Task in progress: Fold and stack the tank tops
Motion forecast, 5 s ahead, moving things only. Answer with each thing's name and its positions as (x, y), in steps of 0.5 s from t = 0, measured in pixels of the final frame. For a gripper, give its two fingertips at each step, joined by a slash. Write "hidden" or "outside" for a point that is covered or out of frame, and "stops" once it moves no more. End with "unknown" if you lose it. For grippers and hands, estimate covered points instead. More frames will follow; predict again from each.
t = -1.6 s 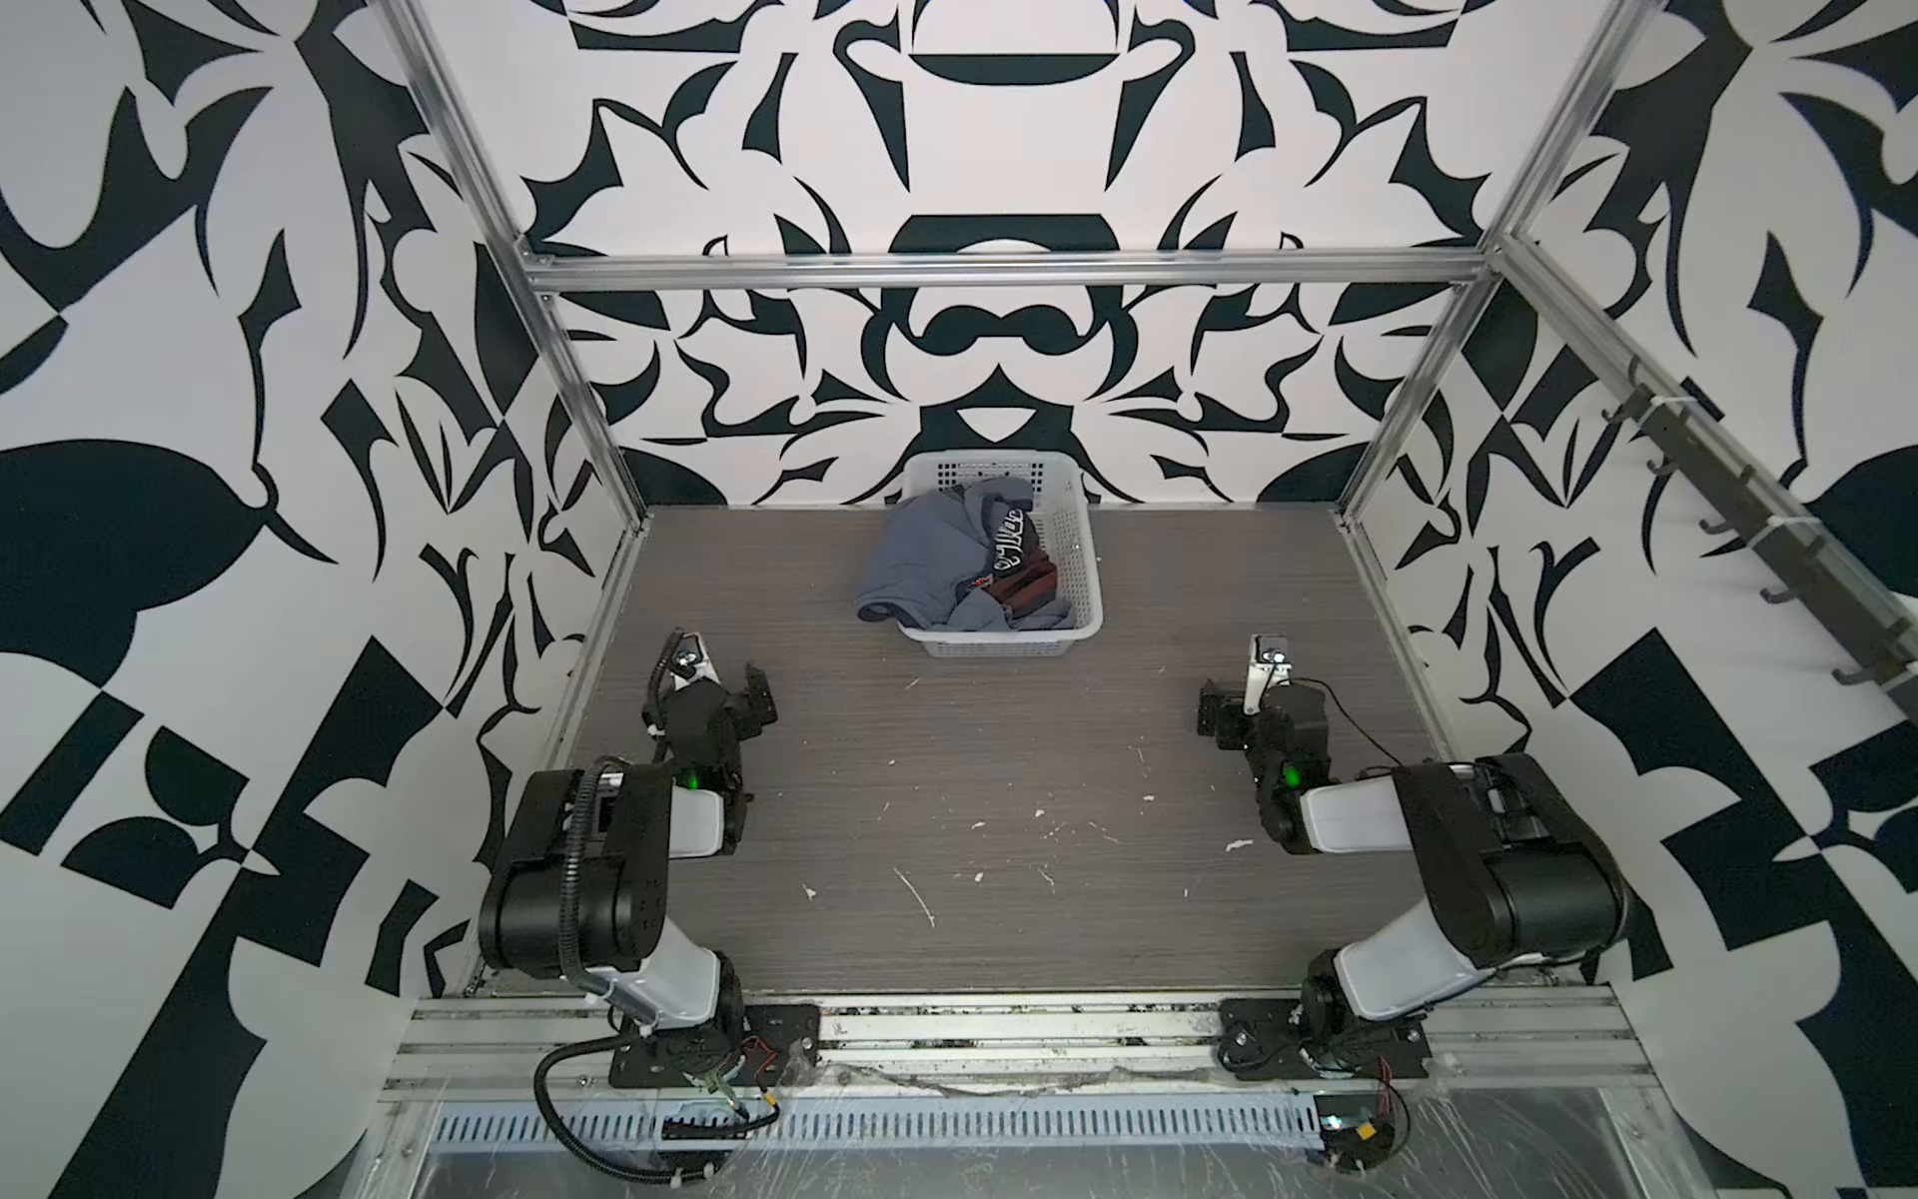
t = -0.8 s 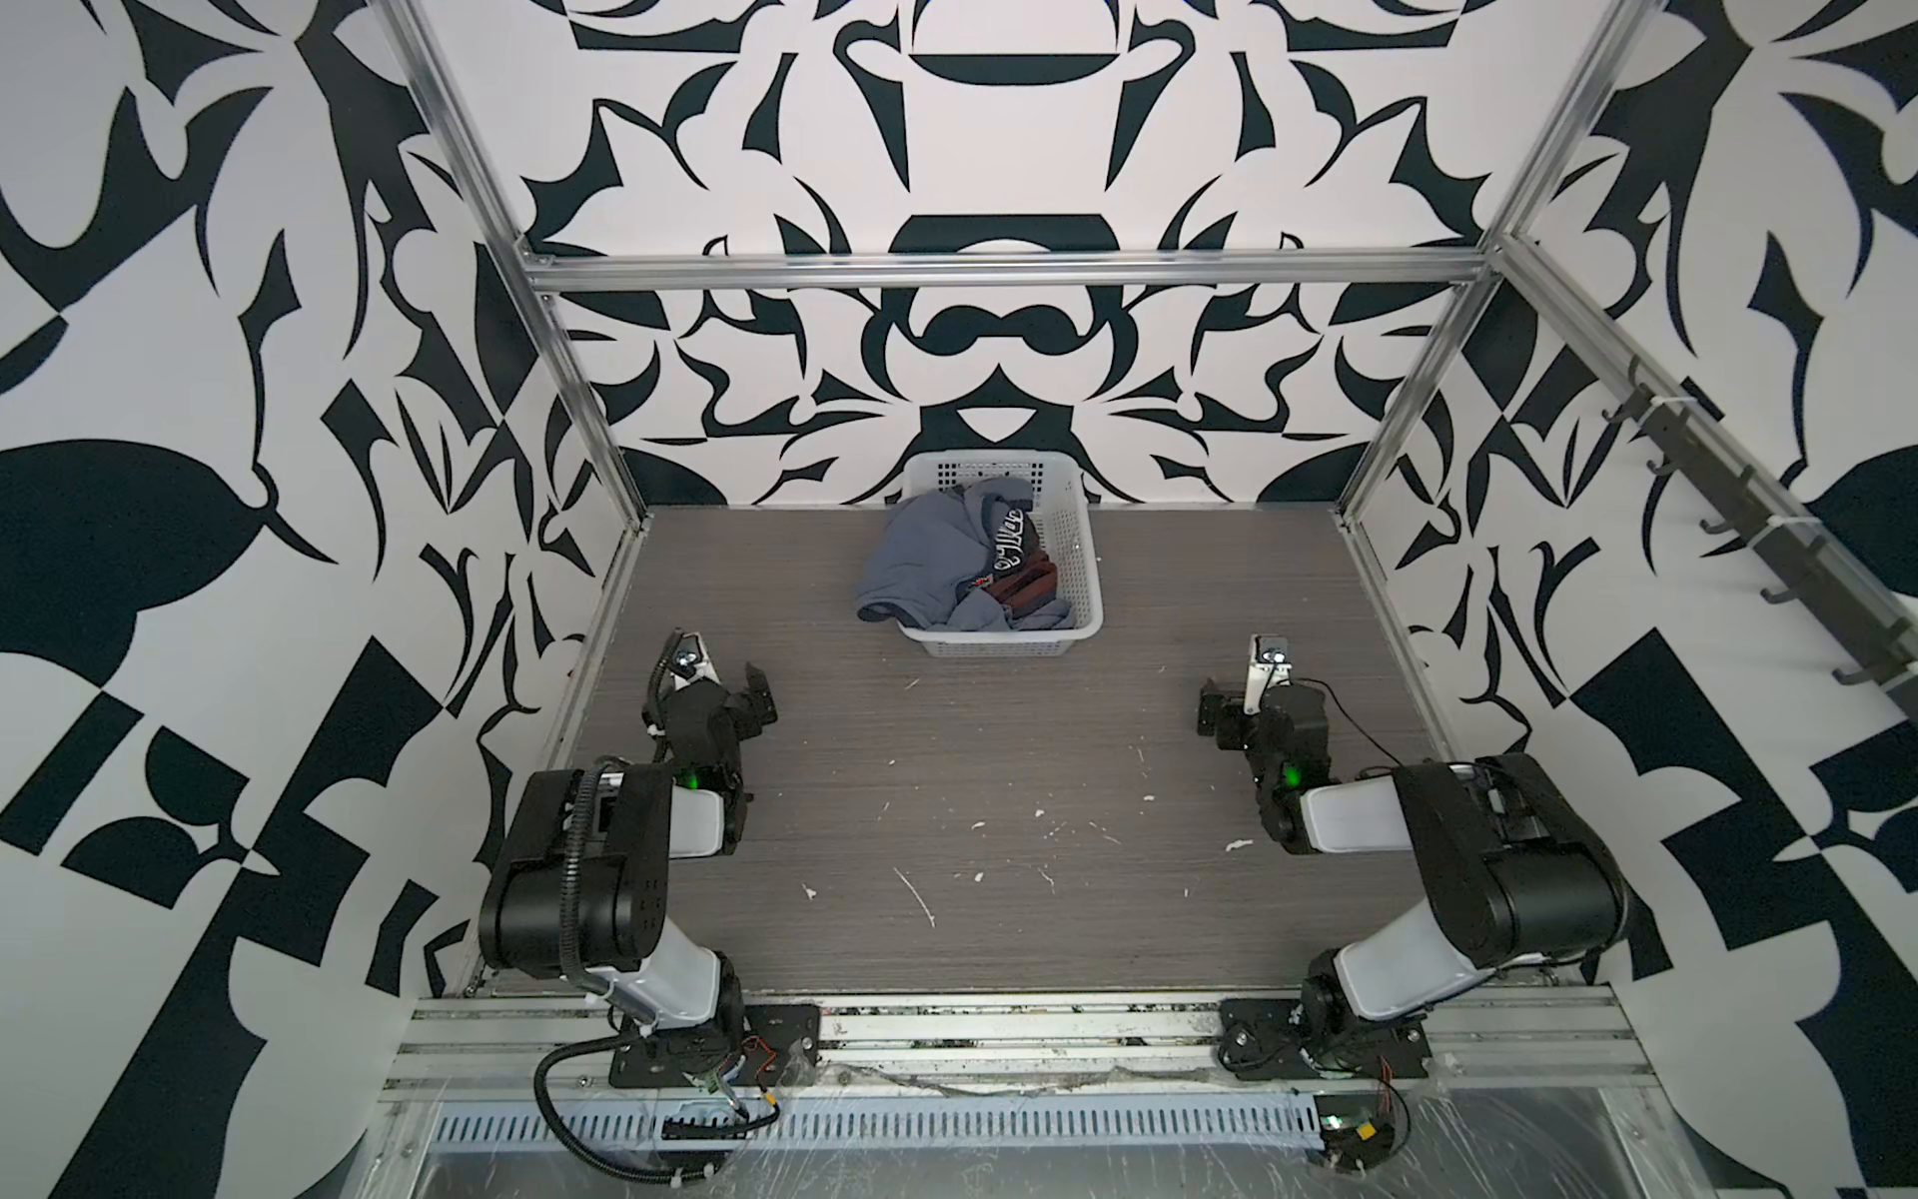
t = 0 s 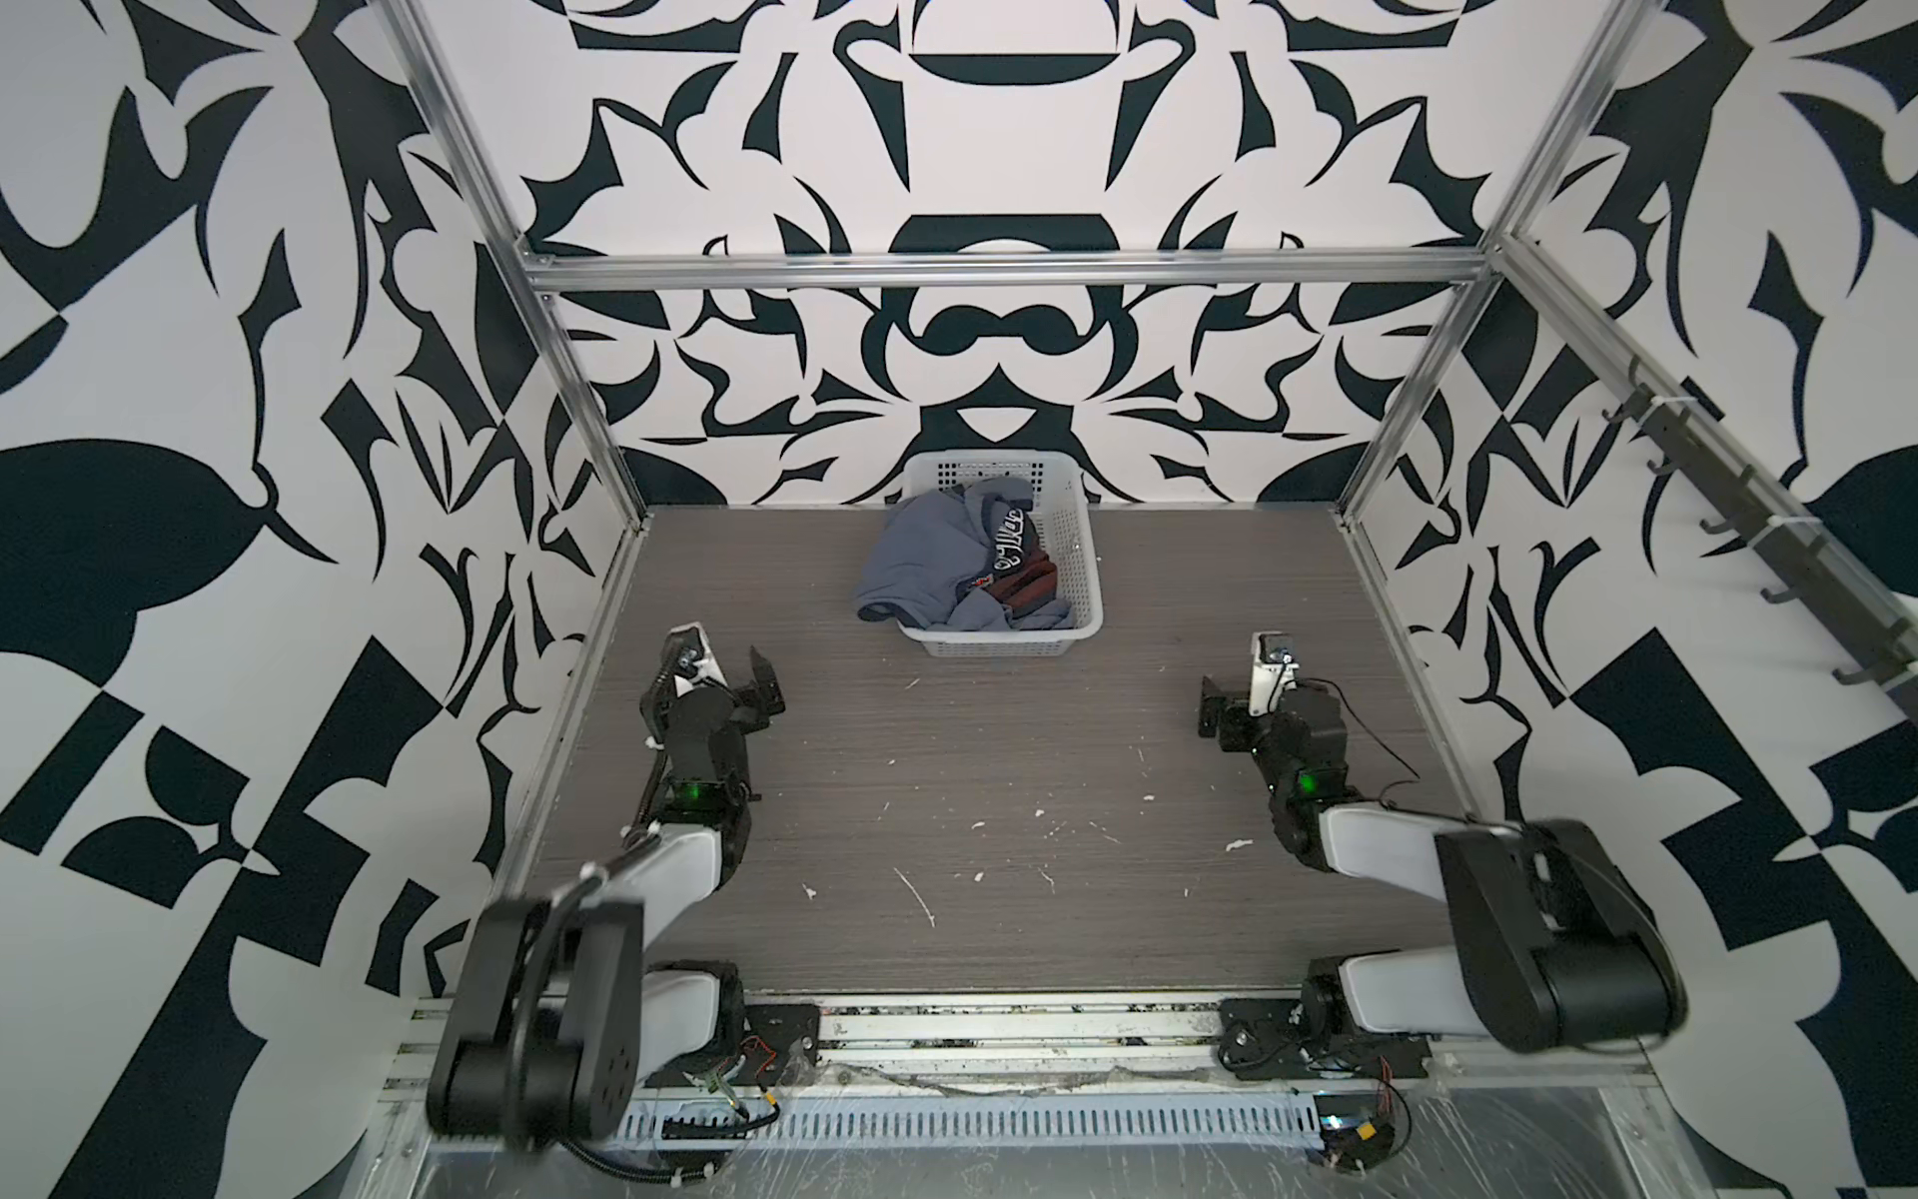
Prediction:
white plastic laundry basket: (998, 555) (998, 555) (998, 555) (998, 555) (998, 555) (998, 555) (928, 550) (804, 544) (731, 555) stops
slate blue tank top: (941, 561) (941, 561) (941, 561) (949, 563) (957, 565) (962, 567) (892, 564) (769, 559) (702, 550) stops
dark navy printed tank top: (1007, 546) (1007, 546) (1007, 546) (1007, 546) (1007, 546) (1007, 546) (933, 540) (803, 526) (746, 499) (764, 531) (764, 533)
maroon tank top: (1022, 585) (1022, 585) (1022, 585) (1022, 585) (1022, 585) (1022, 585) (956, 580) (837, 571) (767, 565) (782, 591) (782, 591)
left gripper: (752, 647)/(764, 662) (813, 594)/(828, 622) (874, 540)/(892, 581) (908, 532)/(924, 562) (941, 528)/(954, 545) (950, 544)/(965, 552) (868, 550)/(882, 556) (750, 525)/(762, 531) (715, 450)/(727, 465) (724, 477)/(736, 507) (694, 502)/(703, 532)
right gripper: (1202, 686)/(1211, 677) (1202, 668)/(1211, 657) (1202, 649)/(1211, 637) (1196, 651)/(1205, 639) (1191, 654)/(1200, 642) (1187, 658)/(1196, 646) (1187, 668)/(1196, 656) (1187, 678)/(1196, 666) stops

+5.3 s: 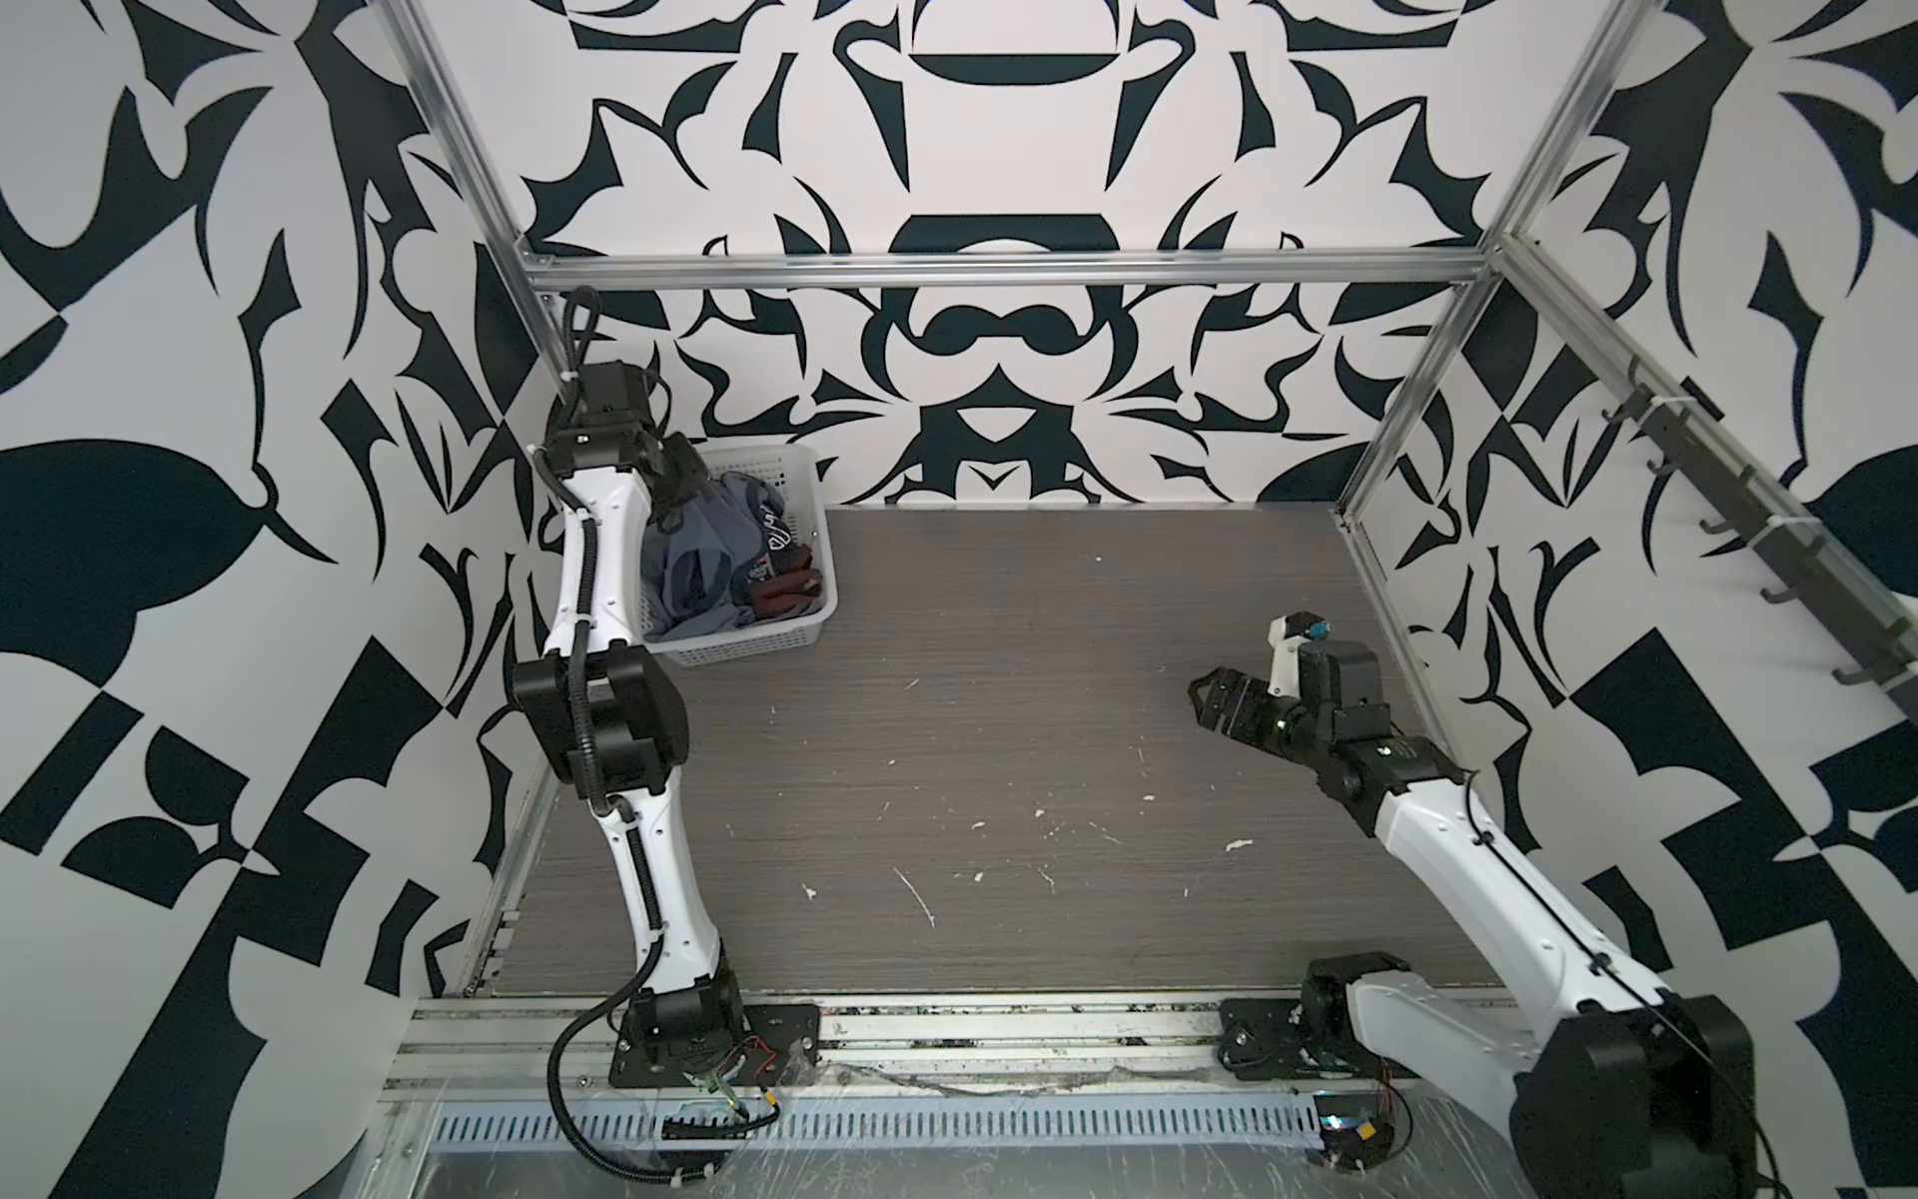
slate blue tank top: (701, 552) (695, 453) (668, 429) (792, 481) (932, 614) (1073, 746) (1062, 729) (1029, 704) (1002, 678) (1004, 665) (995, 659)
dark navy printed tank top: (764, 534) (767, 552) (746, 567) stops
maroon tank top: (782, 591) hidden hidden hidden hidden (692, 611) stops
left gripper: (689, 468)/(698, 480) (608, 306)/(617, 321) (635, 192)/(647, 210) (725, 270)/(740, 288) (871, 496)/(886, 508) (1016, 722)/(1031, 728) (980, 746)/(1003, 743) (948, 710)/(966, 713) (976, 734)/(991, 739) (1034, 827)/(1058, 821) (956, 737)/(965, 749)
right gripper: (1190, 689)/(1199, 677) (1190, 689)/(1199, 677) (1190, 689)/(1199, 677) (1189, 691)/(1198, 680) (1188, 695)/(1197, 683) (1187, 698)/(1196, 686) (1114, 754)/(1123, 734) (1053, 764)/(1061, 745) (1088, 740)/(1095, 718) (1175, 731)/(1187, 698) (1145, 695)/(1157, 656)

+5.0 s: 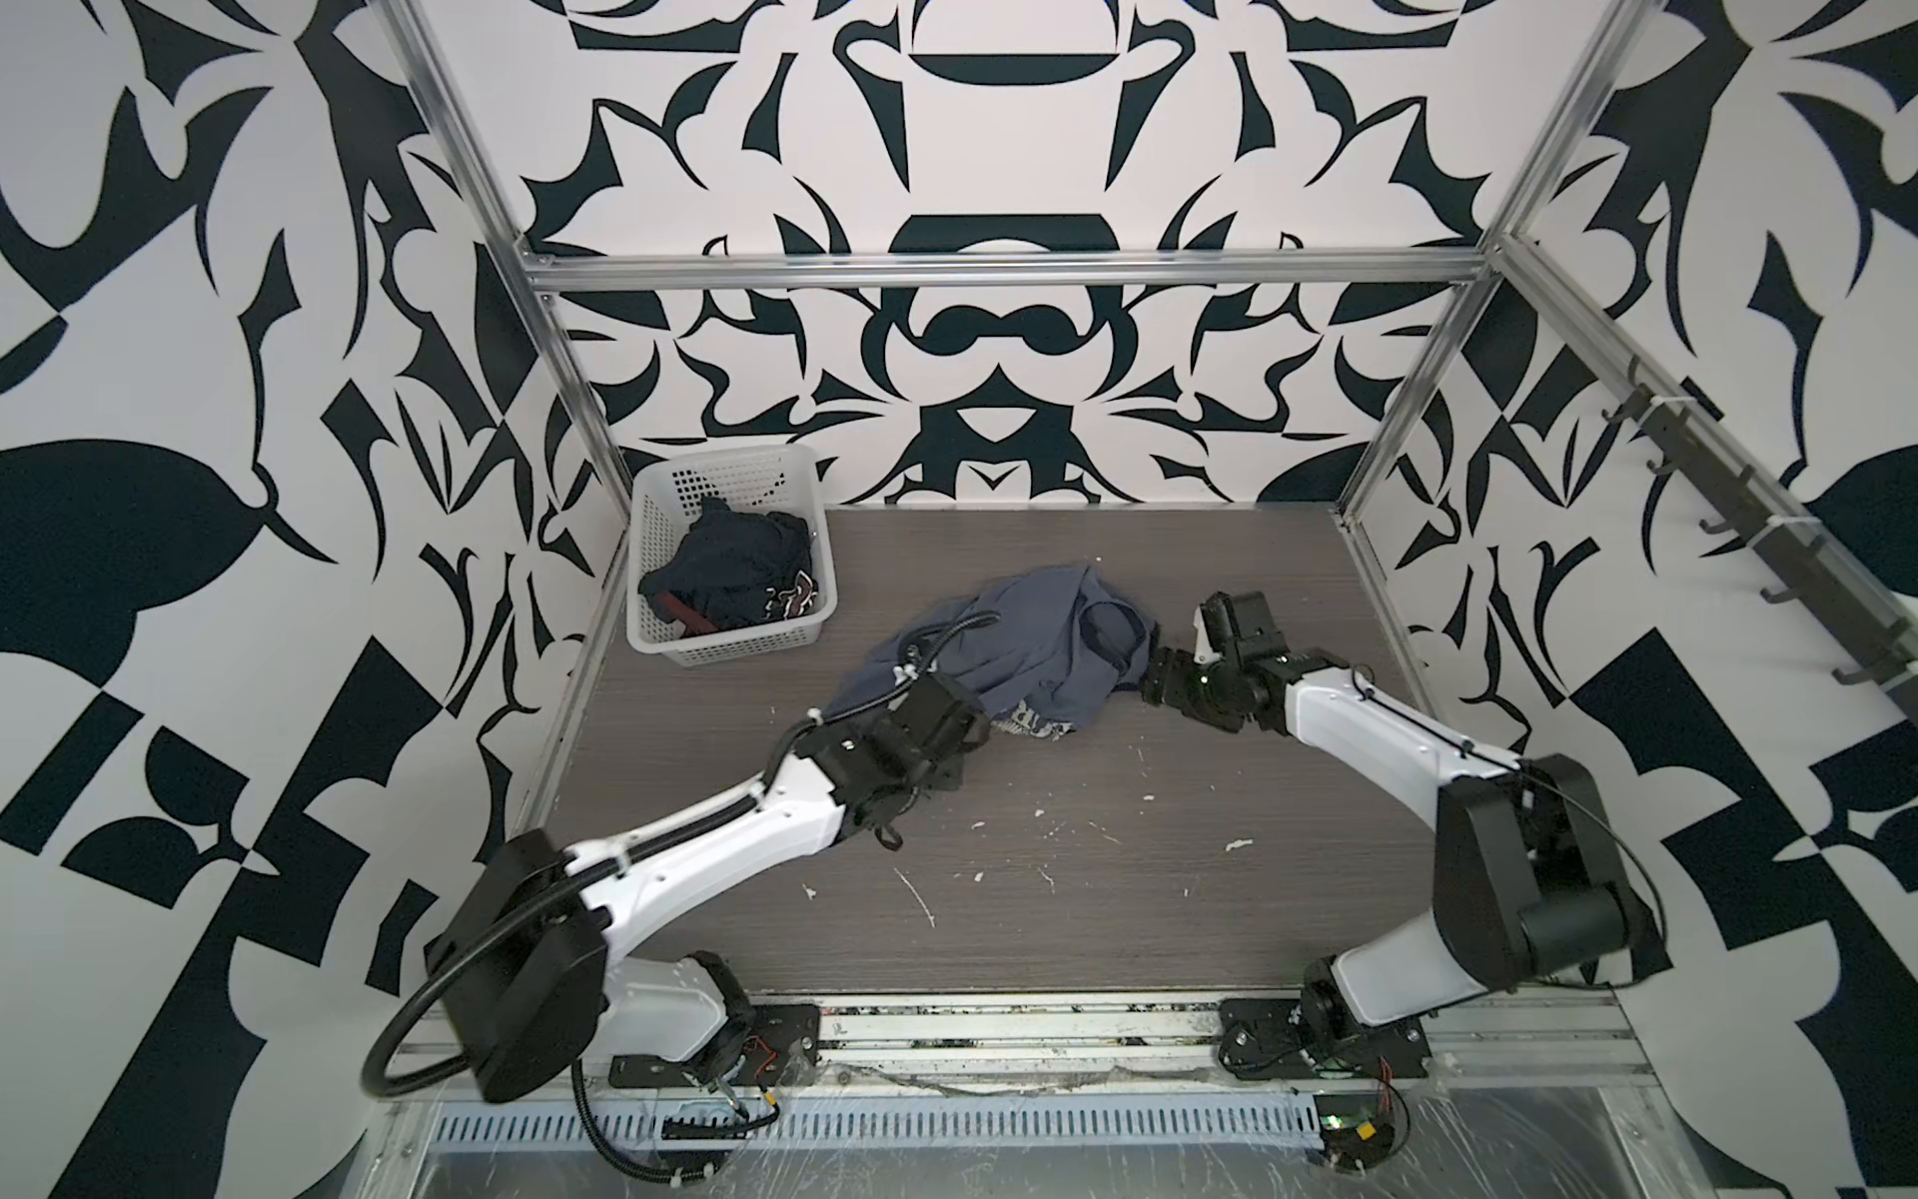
slate blue tank top: (995, 659) (998, 662) (965, 662) (975, 694) (995, 734) stops
left gripper: (956, 737)/(965, 749) (908, 713)/(917, 725) (808, 618)/(817, 630) (839, 594)/(857, 598) (902, 588)/(932, 582) (850, 697)/(892, 681) (839, 719)/(884, 701) (837, 729)/(884, 709) (843, 722)/(891, 701) (852, 722)/(895, 703) (864, 725)/(903, 707)
right gripper: (1145, 695)/(1157, 656) (1142, 677)/(1145, 665) (1212, 627)/(1215, 613) (1242, 652)/(1246, 638) (1262, 695)/(1268, 683) (1217, 723)/(1223, 691) (1129, 752)/(1139, 721) (1130, 763)/(1135, 748) (1189, 748)/(1192, 736) (1209, 743)/(1212, 731) (1211, 743)/(1214, 731)

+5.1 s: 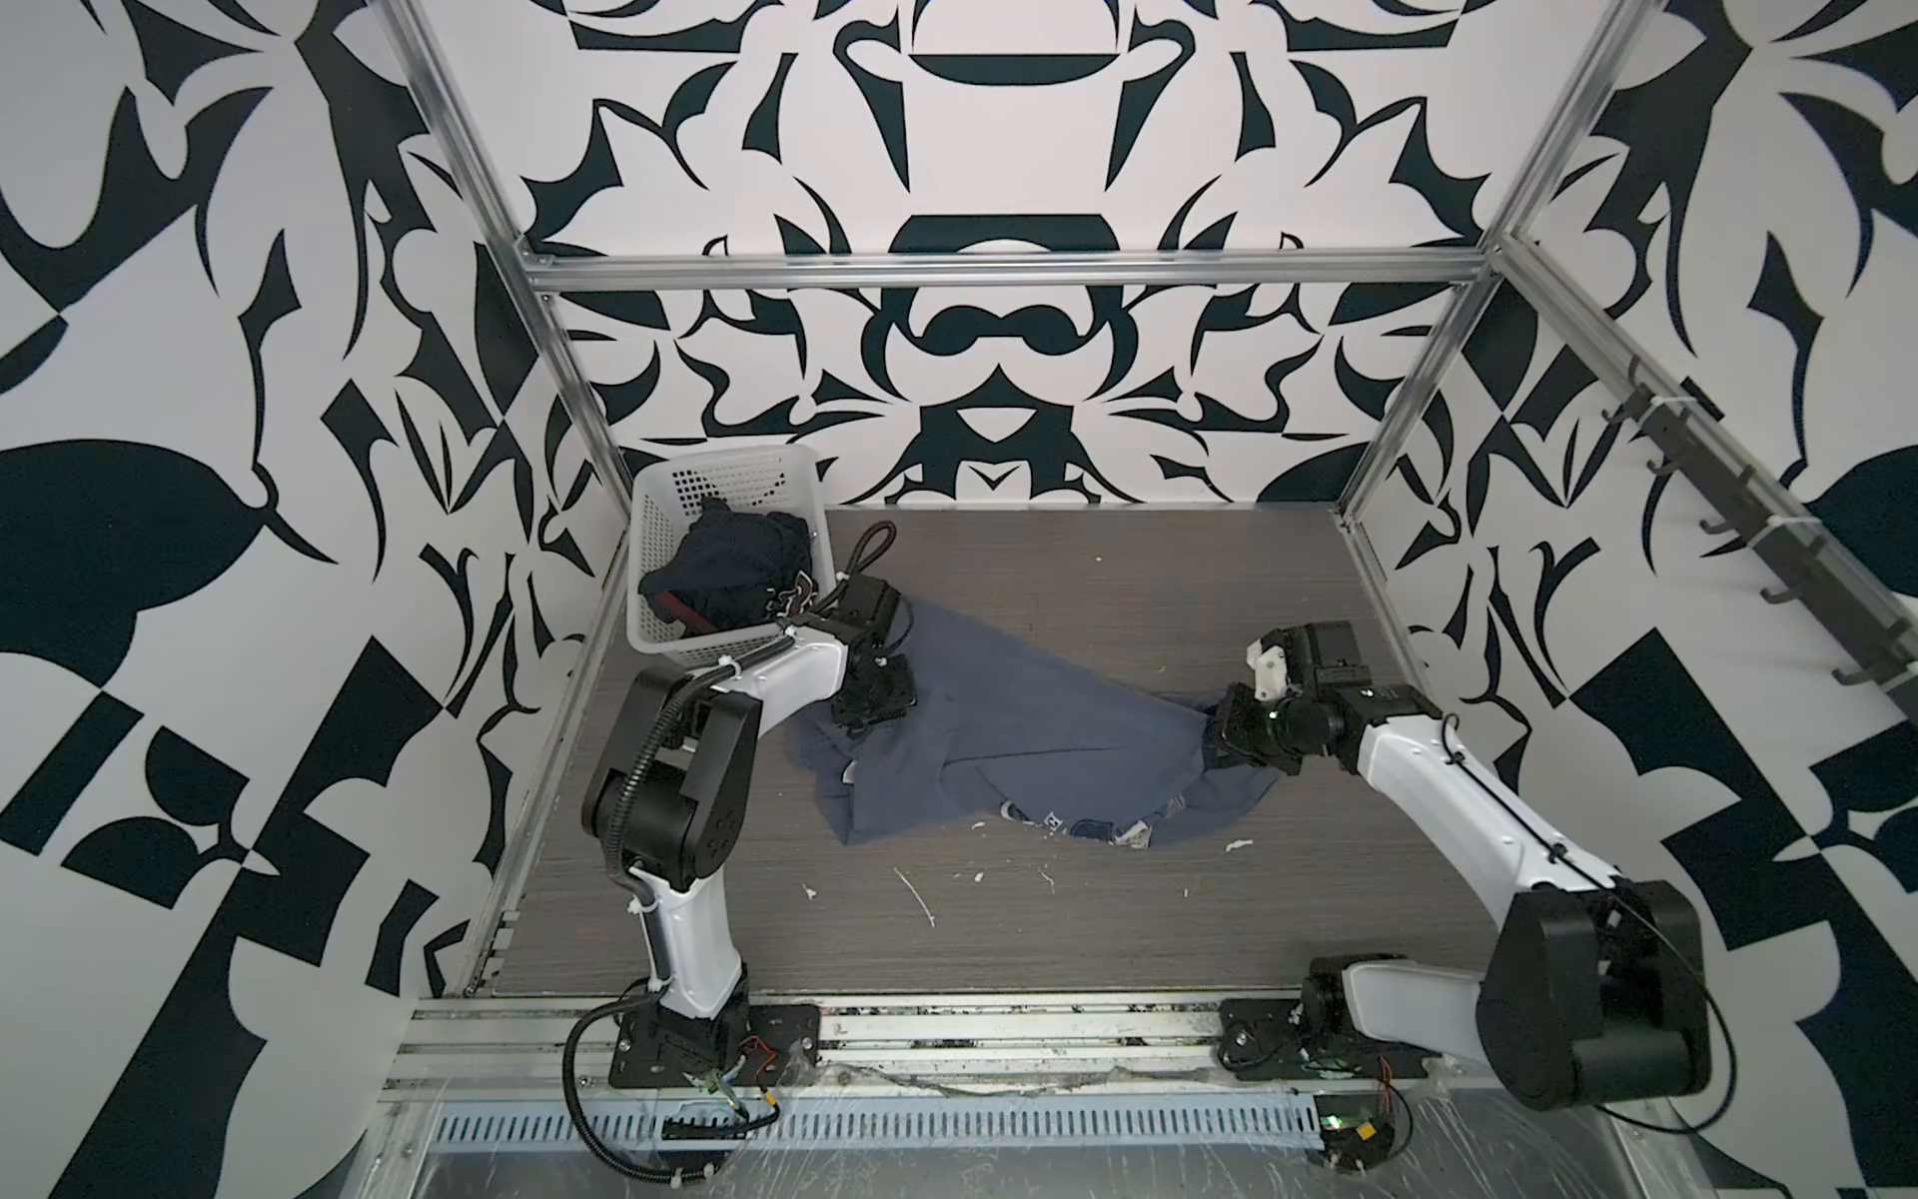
slate blue tank top: (1007, 731) (1007, 731) (1007, 731) (1016, 731) (1064, 722) (1045, 732) (1044, 733) (1043, 734) (1043, 734) (1040, 701) (1013, 728)
left gripper: (866, 725)/(905, 707) (870, 723)/(899, 710) (878, 716)/(890, 710) (878, 656)/(887, 653) (773, 582)/(779, 594) (879, 612)/(901, 640) (899, 659)/(936, 661) (914, 685)/(953, 675) (929, 680)/(941, 677) (893, 537)/(899, 549) (824, 623)/(830, 635)
right gripper: (1211, 743)/(1214, 731) (1211, 743)/(1214, 731) (1211, 743)/(1214, 731) (1226, 719)/(1229, 707) (1247, 617)/(1253, 605) (1233, 677)/(1239, 665) (1229, 704)/(1232, 692) (1226, 719)/(1229, 707) (1226, 719)/(1229, 707) (1250, 659)/(1256, 647) (1157, 668)/(1163, 653)

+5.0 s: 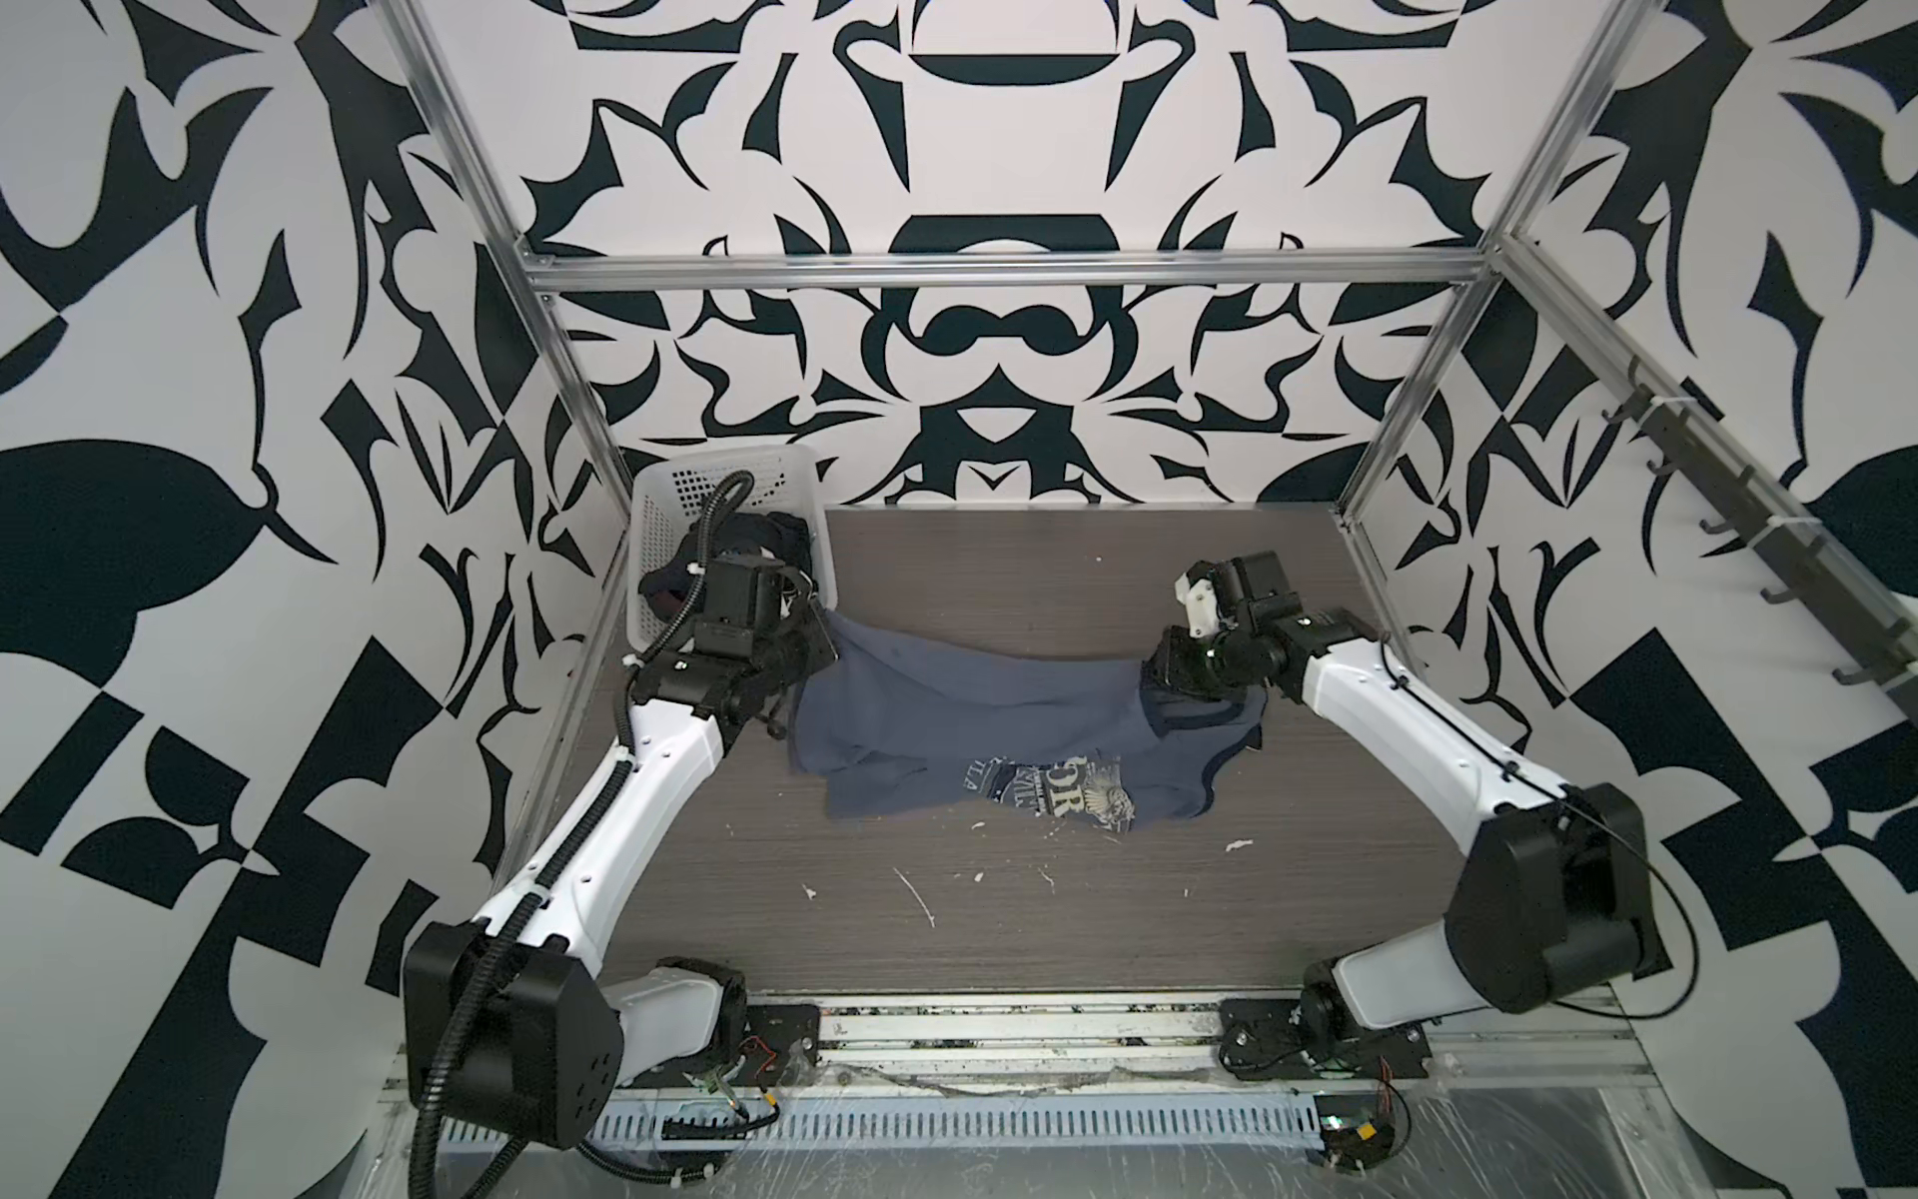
right gripper: (1157, 668)/(1163, 653) (1208, 669)/(1218, 637) (1205, 682)/(1221, 662) (1217, 680)/(1237, 677) (1221, 686)/(1232, 682) (1217, 673)/(1226, 664) (1231, 726)/(1237, 712) (1224, 714)/(1232, 691) (1216, 699)/(1227, 675) stops

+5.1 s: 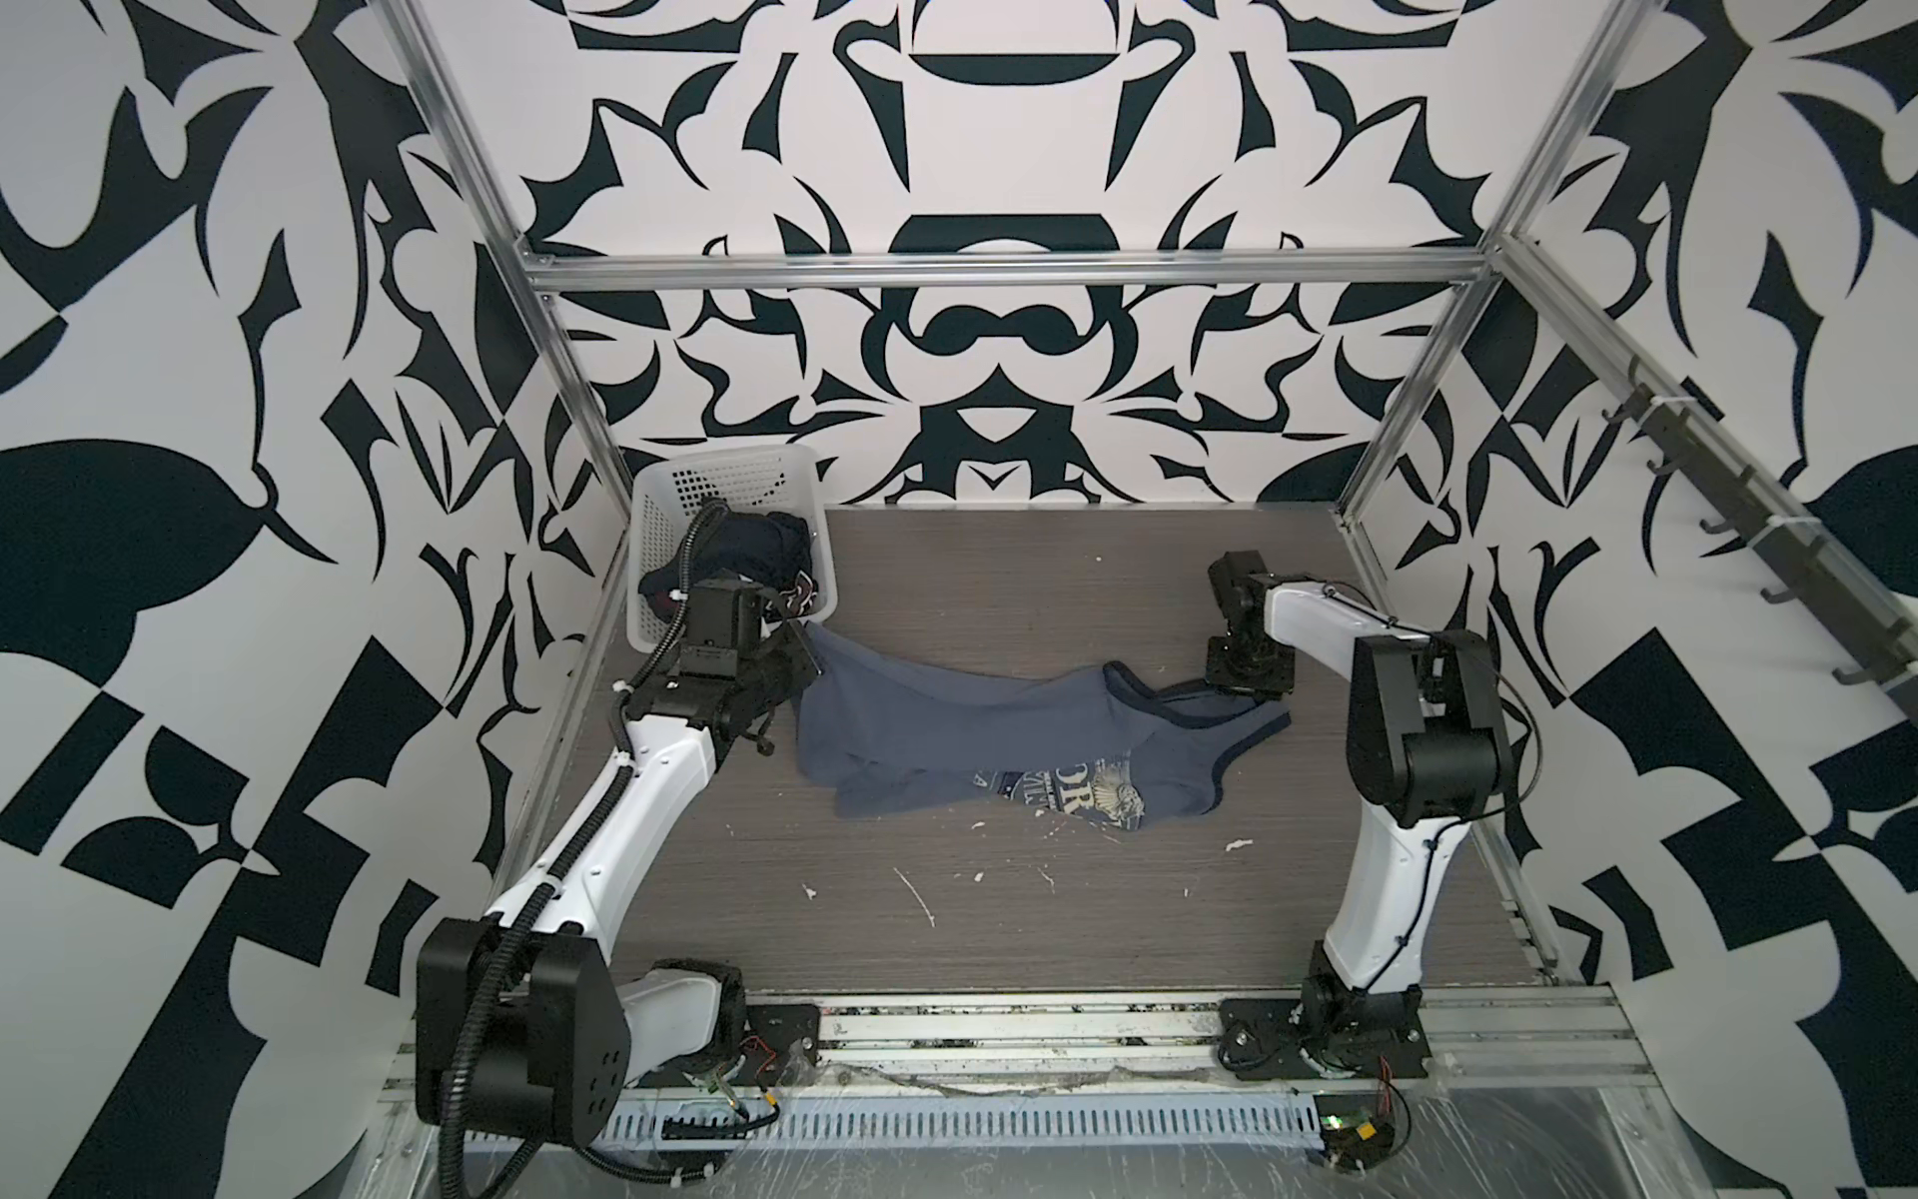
slate blue tank top: (1016, 734) (1016, 734) (1016, 731) (1013, 681) (1012, 621) (1058, 602) (1084, 486) (1056, 604) (1049, 635) stops
left gripper: (806, 629)/(812, 641) (804, 632)/(810, 644) (801, 628)/(807, 640) (766, 565)/(775, 577) (753, 491)/(761, 503) (828, 437)/(834, 449) (821, 413)/(827, 425) (828, 617)/(834, 629) (827, 672)/(834, 687) (851, 671)/(863, 709) (1022, 632)/(1019, 683)
right gripper: (1220, 686)/(1235, 686) (1156, 665)/(1173, 639) (1097, 683)/(1106, 671) (1190, 596)/(1196, 584) (1275, 532)/(1281, 520) (1284, 511)/(1290, 500) (1323, 485)/(1329, 473) (1256, 644)/(1262, 632) (1262, 700)/(1273, 682) (1262, 666)/(1282, 630) (1247, 653)/(1262, 617)

